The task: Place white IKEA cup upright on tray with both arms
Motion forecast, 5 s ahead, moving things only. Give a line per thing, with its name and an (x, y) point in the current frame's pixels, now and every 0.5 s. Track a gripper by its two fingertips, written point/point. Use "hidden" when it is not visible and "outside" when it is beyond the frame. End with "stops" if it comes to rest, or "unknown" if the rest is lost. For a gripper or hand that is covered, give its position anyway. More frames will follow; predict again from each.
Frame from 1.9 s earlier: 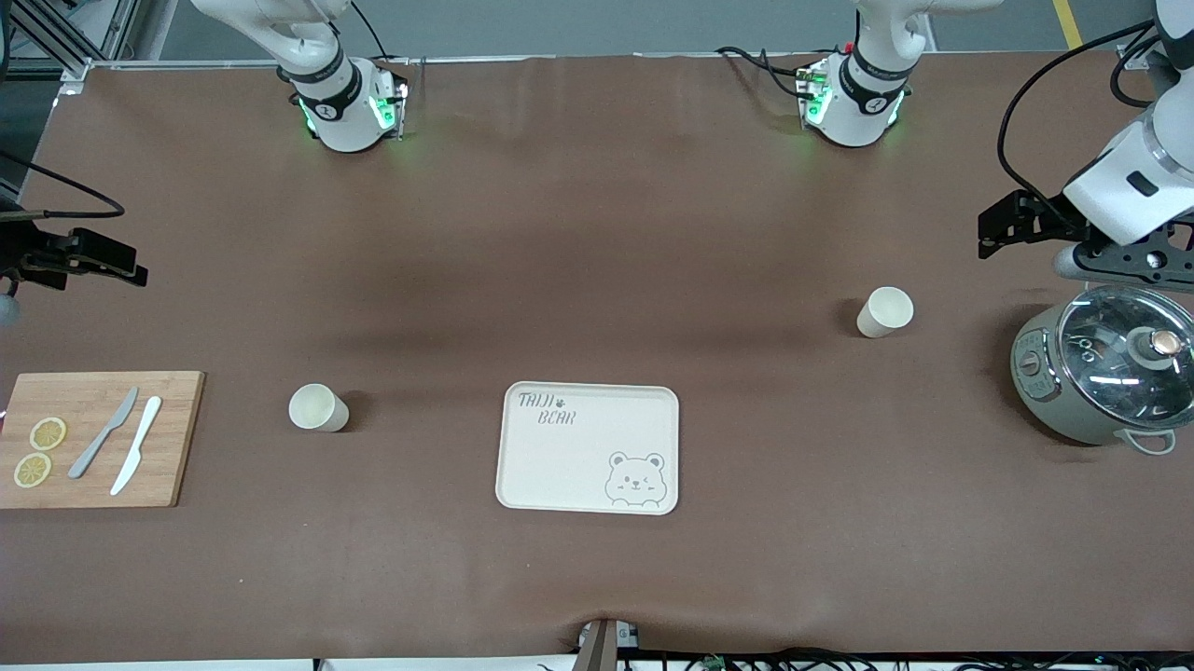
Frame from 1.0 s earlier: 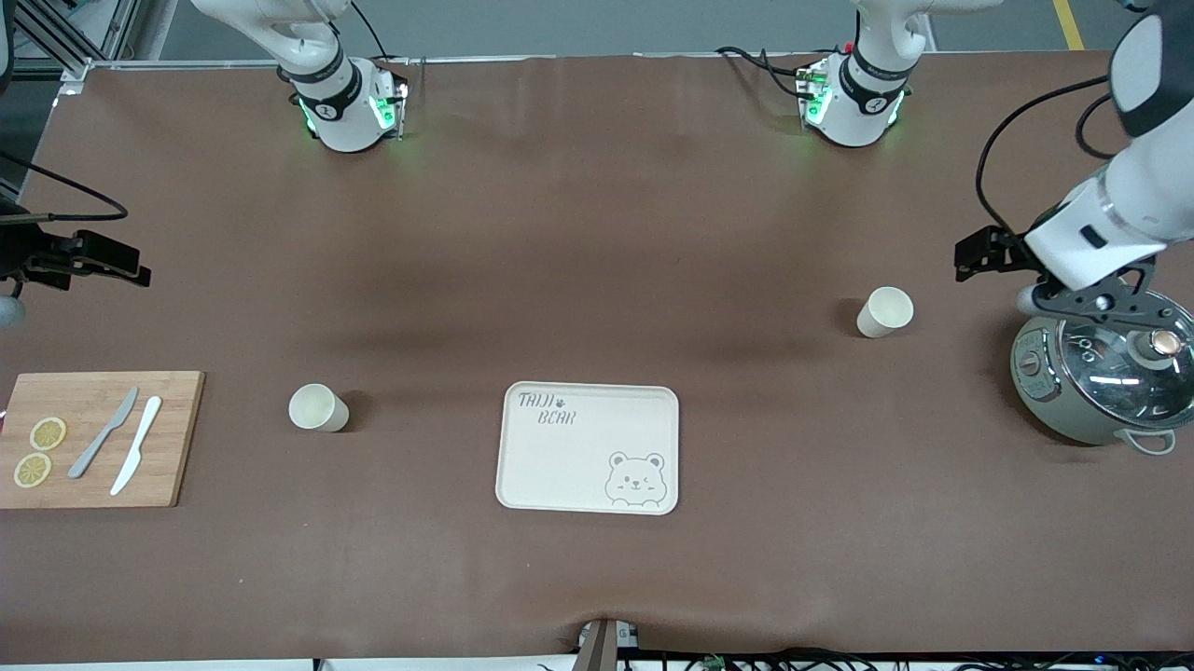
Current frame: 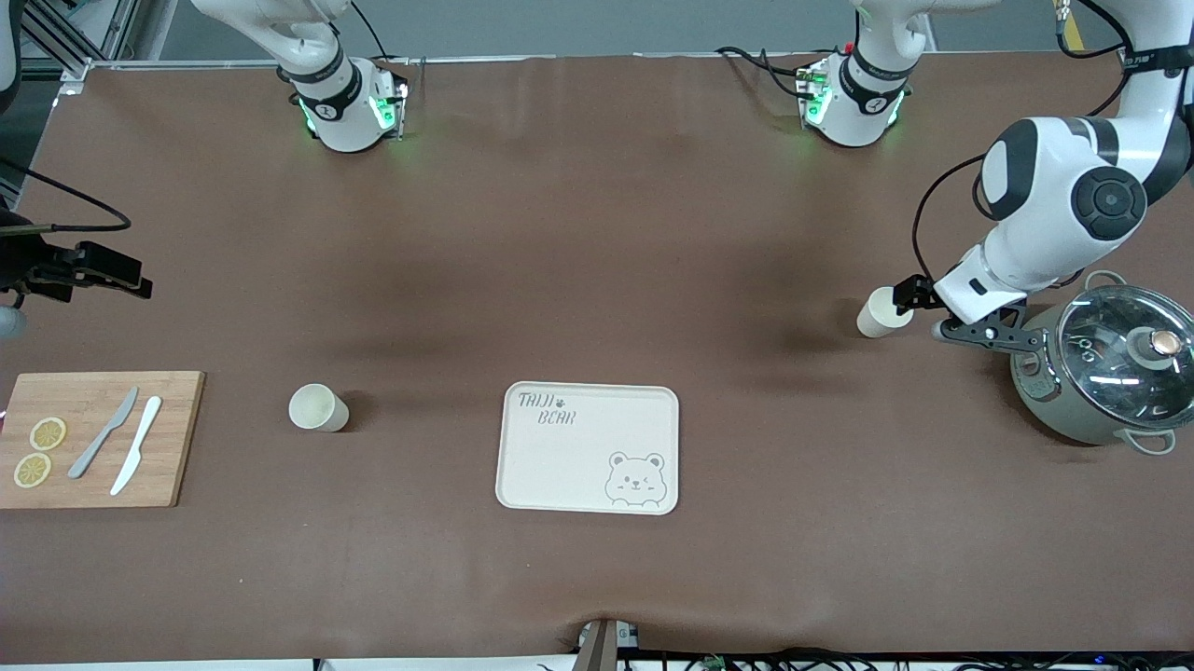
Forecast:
white cup: (884, 311) (884, 311) (885, 311) (890, 310) (891, 314) (890, 324) (835, 345) (758, 371) (688, 379) (658, 388) (639, 403)
robot's left gripper: (901, 311)/(958, 320) (899, 311)/(951, 319) (887, 312)/(936, 320) (896, 313)/(936, 320) (912, 319)/(921, 320) (916, 325)/(921, 326) (860, 348)/(866, 348) (778, 372)/(784, 371) (708, 379)/(714, 377) (677, 386)/(682, 385) (655, 407)/(660, 406)
robot's right gripper: (75, 295)/(148, 291) (90, 321)/(161, 317) (155, 361)/(218, 357) (218, 402)/(274, 397) (231, 415)/(285, 408) (237, 421)/(289, 413) (245, 423)/(295, 414) (258, 421)/(307, 412) (266, 421)/(315, 411) (268, 421)/(317, 410) (290, 419)/(319, 412)

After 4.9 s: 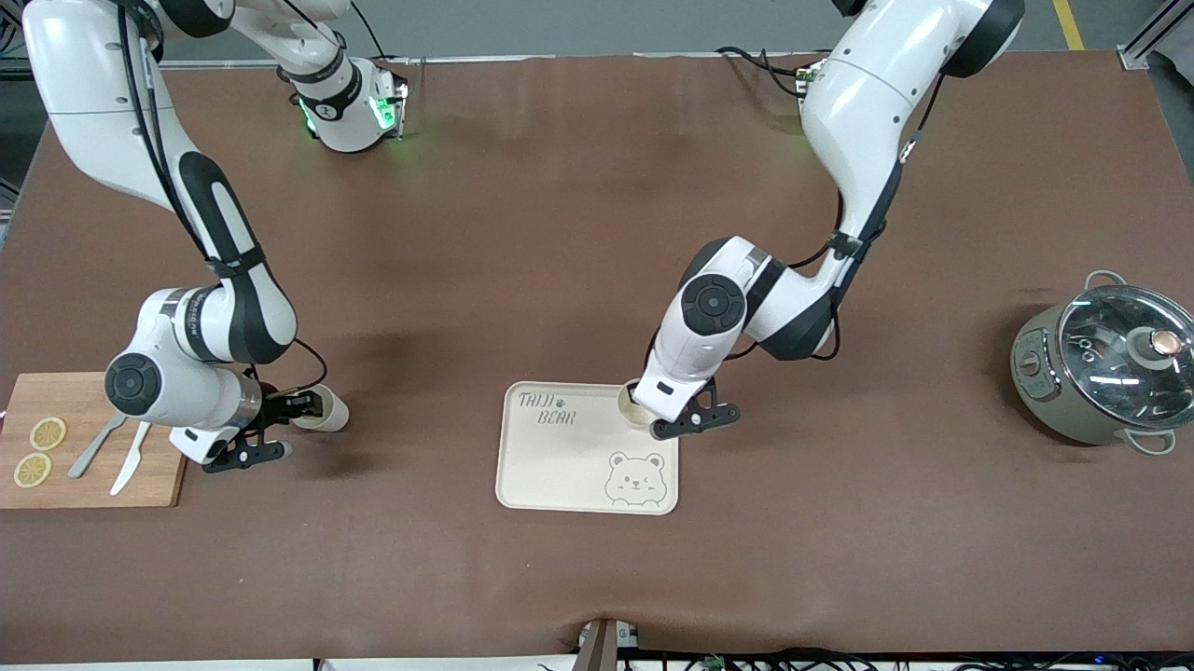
white cup: (319, 408) (326, 408) (336, 408) (387, 402) (467, 396) (509, 399) (520, 405) (524, 416) (529, 419) stops
robot's left gripper: (657, 403)/(662, 402) (647, 417)/(652, 416) (644, 414)/(649, 413) (641, 414)/(650, 412) (623, 420)/(667, 410) (632, 417)/(683, 403) (674, 411)/(729, 394) (791, 423)/(851, 404) (933, 413)/(999, 396) (1002, 376)/(1078, 363) (1090, 277)/(1176, 271)
robot's right gripper: (288, 420)/(319, 412) (306, 416)/(308, 416) (326, 413)/(327, 413) (368, 406)/(369, 406) (453, 395)/(454, 396) (520, 390)/(521, 391) (509, 403)/(511, 404) (514, 411)/(516, 412) (519, 413)/(520, 414) (523, 414)/(525, 416) (505, 409)/(536, 426)

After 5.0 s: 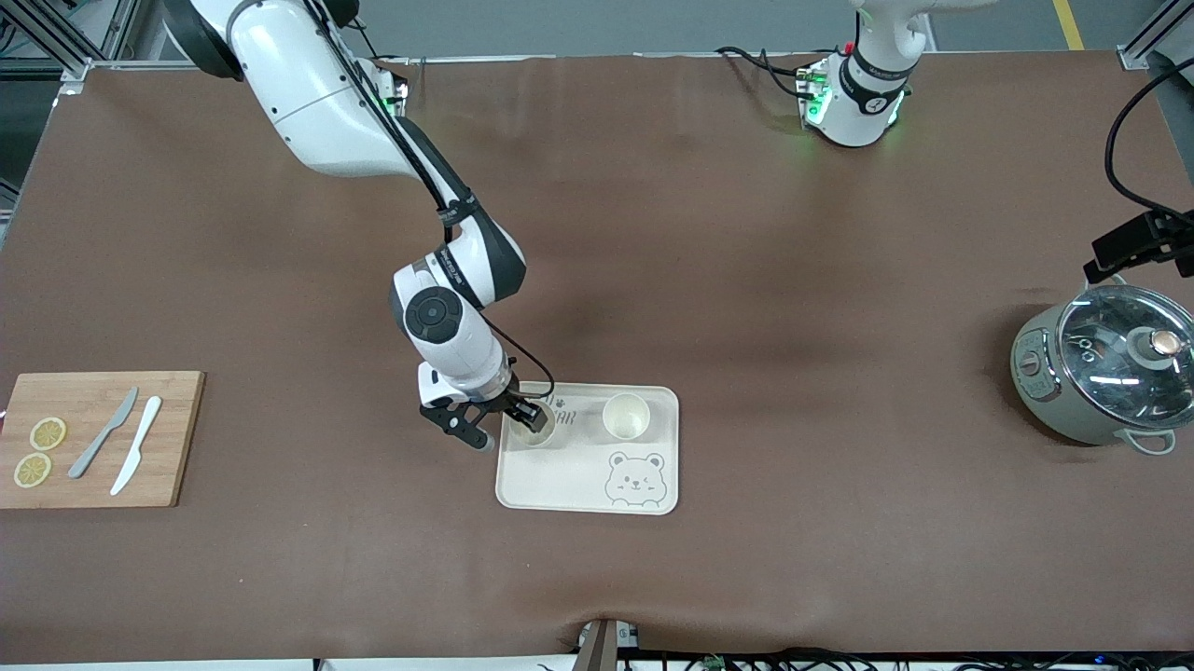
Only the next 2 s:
robot's left gripper: (1091, 276)/(1176, 270) (1073, 247)/(1158, 243) (1054, 235)/(1136, 235) (1033, 246)/(1114, 249) (1037, 246)/(1119, 249)
robot's right gripper: (504, 409)/(536, 427) (479, 391)/(524, 414) (367, 348)/(423, 368) (227, 332)/(290, 343) (156, 343)/(219, 349)

